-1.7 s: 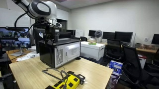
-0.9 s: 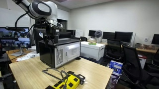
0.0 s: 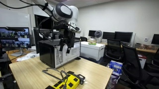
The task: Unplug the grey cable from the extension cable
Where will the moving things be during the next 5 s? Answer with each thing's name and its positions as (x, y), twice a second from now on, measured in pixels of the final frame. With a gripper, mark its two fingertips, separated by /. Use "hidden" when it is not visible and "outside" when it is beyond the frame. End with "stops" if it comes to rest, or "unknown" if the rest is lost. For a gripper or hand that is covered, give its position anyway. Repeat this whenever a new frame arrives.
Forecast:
gripper: (67, 53)/(61, 51) (74, 59)/(66, 56) (74, 66)/(65, 61) (74, 73)/(65, 67) (74, 78)/(64, 71) (73, 82)/(63, 75) (70, 86)/(61, 78) outside/(59, 85) outside/(61, 87) (71, 88)/(62, 80) (68, 87)/(59, 80)

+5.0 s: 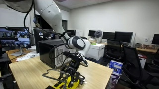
gripper: (68, 87)/(59, 80) (70, 88)/(61, 80) outside/(61, 83) outside/(60, 83) outside/(59, 85) outside outside (65, 87)/(63, 85) (65, 81)/(62, 80) (66, 82)/(61, 80) (69, 83)/(58, 78)

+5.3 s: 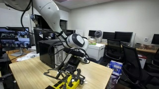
grey power cable with plug: (59, 75) (59, 75) (59, 75) (60, 75) (60, 75) (60, 75) (60, 74) (61, 73) (61, 71) (61, 70) (63, 69)
gripper: (69, 86)/(57, 79) (68, 88)/(56, 82) outside/(58, 85) outside/(59, 85) outside/(61, 88) outside outside (65, 88)/(62, 86) (63, 82)/(59, 80) (63, 82)/(60, 80) (67, 79)/(64, 77)

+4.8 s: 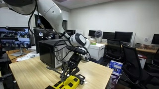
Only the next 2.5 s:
grey power cable with plug: (61, 69) (65, 69) (63, 72) (61, 75) stops
gripper: (64, 80)/(61, 78) (72, 77)/(68, 76) (72, 76)/(68, 75) (77, 70)/(69, 68) (74, 55)/(67, 53) (70, 48)/(65, 47)

